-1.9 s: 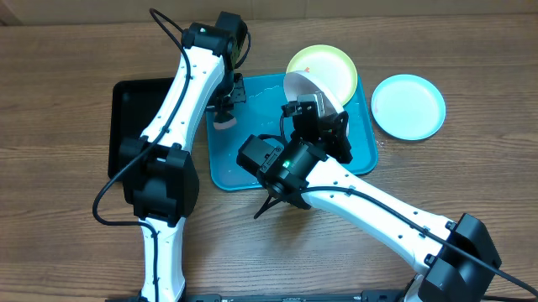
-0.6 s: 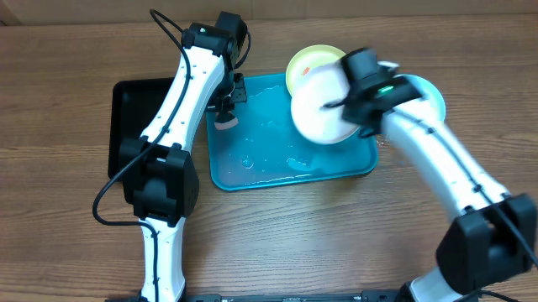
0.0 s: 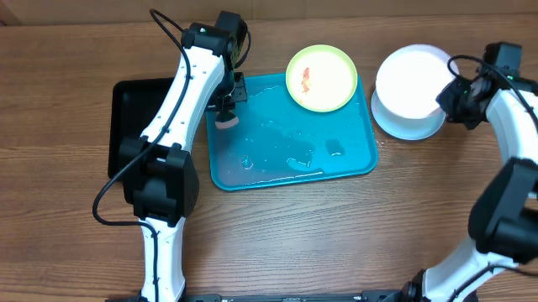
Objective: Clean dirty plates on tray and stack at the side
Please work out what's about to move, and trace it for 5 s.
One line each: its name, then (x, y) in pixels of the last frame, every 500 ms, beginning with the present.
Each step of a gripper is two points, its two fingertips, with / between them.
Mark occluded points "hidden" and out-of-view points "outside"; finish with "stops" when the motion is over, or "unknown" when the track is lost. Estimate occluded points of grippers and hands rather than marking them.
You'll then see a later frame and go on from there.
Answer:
white plate: (414, 81) (406, 99) (409, 107) stops
yellow plate: (321, 78) (321, 78) (321, 78) (321, 78) (319, 95) (289, 137) (283, 135) (277, 134) (271, 132) (268, 129) (267, 128)
green and pink sponge: (225, 114) (225, 114) (225, 114) (225, 114) (225, 114) (225, 114) (228, 113) (230, 112) (238, 118) (254, 134) (258, 130)
robot's left gripper: (224, 109)/(224, 109) (224, 109)/(224, 109) (224, 109)/(224, 109) (224, 109)/(224, 109) (224, 109)/(224, 109) (224, 108)/(224, 108) (224, 108)/(224, 108) (226, 108)/(226, 108) (244, 109)/(245, 109) (253, 128)/(253, 128) (264, 129)/(264, 129)
robot's right gripper: (443, 108)/(443, 108) (430, 121)/(436, 126) (407, 81)/(419, 90) (348, 96)/(359, 102) (350, 114)/(350, 114) (323, 149)/(324, 149) (311, 137)/(324, 136) (311, 135)/(311, 135) (304, 137)/(304, 137) stops

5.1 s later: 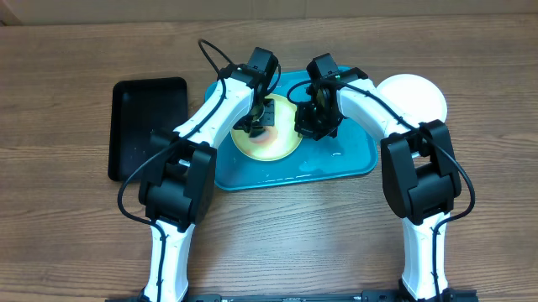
green and pink sponge: (259, 128) (250, 143) (266, 121) (260, 142) (274, 134) (251, 135) (263, 145) (252, 134) (262, 147) (258, 130) (253, 138)
robot's left gripper: (253, 124)/(253, 124) (254, 142)/(254, 142) (263, 119)/(263, 119) (243, 144)/(243, 144) (280, 129)/(280, 129) (242, 135)/(242, 135) (274, 140)/(274, 140) (236, 137)/(236, 137) (269, 143)/(269, 143) (240, 130)/(240, 130) (258, 141)/(258, 141)

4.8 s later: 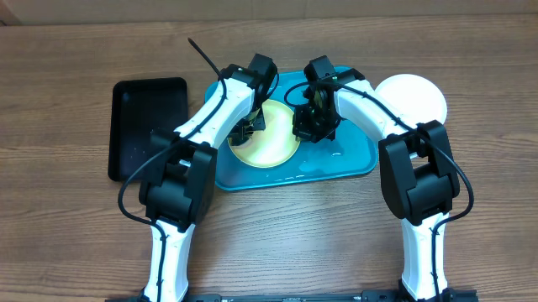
yellow plate: (264, 133) (265, 133) (267, 133) (301, 110) (344, 82) (346, 70) (366, 76) (398, 95) (409, 104) stops
green and pink sponge: (240, 133) (272, 144) (230, 114) (227, 114) (233, 122) (233, 122) (233, 122) (232, 123) (205, 104) (158, 109) (147, 128)
robot's left gripper: (239, 134)/(239, 134) (275, 140)/(275, 140) (224, 111)/(224, 111) (228, 106)/(228, 105) (233, 119)/(234, 119) (234, 118)/(234, 118) (234, 118)/(234, 118) (234, 117)/(235, 117) (203, 97)/(203, 97) (142, 107)/(142, 107) (131, 137)/(166, 123)
robot's right gripper: (300, 140)/(300, 140) (301, 140)/(301, 140) (302, 140)/(302, 140) (352, 113)/(352, 113) (375, 106)/(375, 106) (372, 103)/(372, 103) (392, 91)/(392, 91) (449, 115)/(449, 115) (417, 113)/(447, 138) (392, 85)/(426, 106) (372, 85)/(407, 101)

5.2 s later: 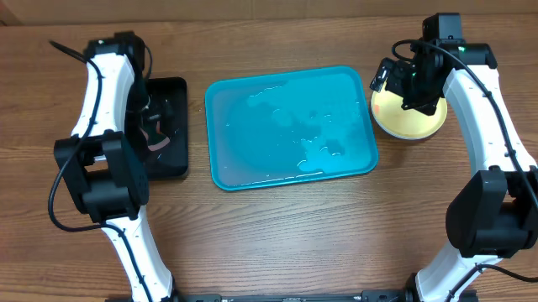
robot's left gripper: (126, 139)/(164, 125) (110, 92)/(162, 75) (104, 94)/(160, 75) (104, 94)/(160, 75) (104, 94)/(160, 75) (104, 94)/(160, 75) (104, 94)/(160, 75) (104, 94)/(160, 75) (104, 94)/(160, 75) (73, 67)/(132, 47) (70, 136)/(137, 132)
robot's right gripper: (372, 88)/(408, 104) (392, 80)/(434, 95) (404, 108)/(451, 124) (410, 98)/(458, 113) (418, 99)/(471, 100) (401, 152)/(448, 149) (391, 168)/(435, 166) stops

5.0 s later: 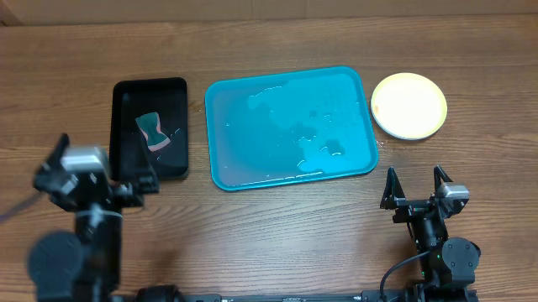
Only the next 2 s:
robot's left gripper: (70, 136)/(137, 132) (122, 172)/(173, 170) (133, 178)/(181, 179) stops

